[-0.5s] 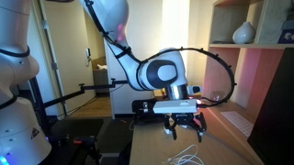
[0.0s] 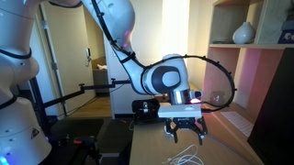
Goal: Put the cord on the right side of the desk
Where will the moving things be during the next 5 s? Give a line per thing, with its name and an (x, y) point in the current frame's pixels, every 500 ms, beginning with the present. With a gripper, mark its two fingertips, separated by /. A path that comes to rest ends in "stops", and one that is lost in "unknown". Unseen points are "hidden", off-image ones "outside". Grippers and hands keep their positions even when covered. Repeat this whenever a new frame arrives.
white cord: (187, 157) (187, 157) (187, 157) (187, 157) (187, 157) (187, 157) (188, 156) (194, 146) (202, 132) (196, 140) hidden
gripper: (200, 143)/(178, 142) (204, 148)/(180, 145) (201, 144)/(178, 143) (200, 145)/(177, 144) (201, 146)/(178, 145) (199, 150)/(185, 149) (195, 149)/(194, 148) (204, 127)/(203, 127) (213, 99)/(212, 99) (206, 118)/(205, 118) (222, 143)/(221, 143)

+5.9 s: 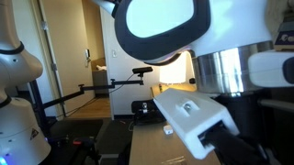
gripper: outside outside outside outside outside outside outside/(183, 163) outside/(181, 153) (207, 163)/(184, 143) stops

